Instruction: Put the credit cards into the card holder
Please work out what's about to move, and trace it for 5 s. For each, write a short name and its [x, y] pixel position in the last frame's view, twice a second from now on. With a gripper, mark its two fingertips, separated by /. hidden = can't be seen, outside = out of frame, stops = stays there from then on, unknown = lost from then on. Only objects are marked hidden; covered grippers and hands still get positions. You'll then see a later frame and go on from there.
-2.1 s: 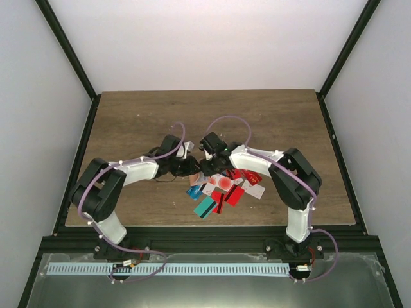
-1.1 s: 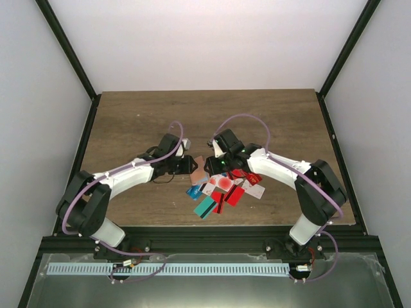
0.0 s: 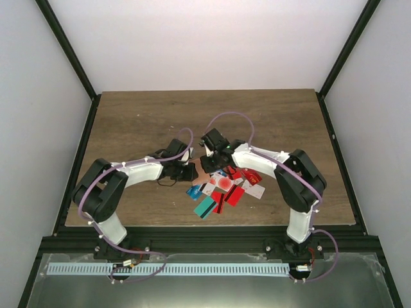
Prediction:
robot's left gripper: [194, 176]/[197, 176] [194, 176]/[197, 176] [194, 176]/[197, 176] [194, 176]/[197, 176] [195, 175]/[197, 175] [196, 175]/[198, 175] [196, 175]/[198, 175] [195, 175]/[198, 175] [195, 175]/[197, 175] [183, 172]/[187, 172] [185, 174]/[188, 174]
robot's right gripper: [203, 167]/[209, 164] [207, 166]/[209, 165] [207, 166]/[208, 165] [205, 167]/[207, 166] [205, 166]/[207, 165] [206, 165]/[206, 165] [204, 165]/[204, 165] [201, 167]/[201, 167] [198, 166]/[198, 166] stops

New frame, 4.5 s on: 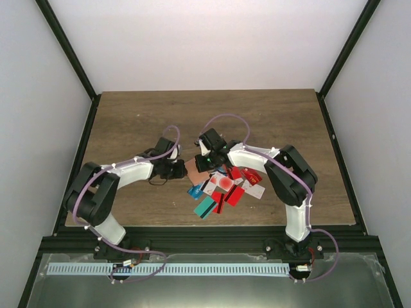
robot's left gripper: [183, 173]/[187, 172] [185, 174]/[188, 174] [185, 174]/[188, 174] [185, 174]/[188, 174] [185, 174]/[188, 174] [185, 174]/[188, 174] [180, 173]/[183, 172] [166, 152]/[176, 150] [122, 139]/[143, 133] [105, 162]/[128, 155] [98, 155]/[121, 148]
robot's right gripper: [197, 167]/[197, 167] [196, 166]/[196, 166] [196, 166]/[196, 166] [195, 167]/[195, 167] [195, 169]/[195, 169] [192, 172]/[192, 172] [186, 170]/[188, 169] [172, 164]/[189, 158] [221, 121]/[244, 119] [267, 146]/[291, 149] [271, 145]/[295, 146]

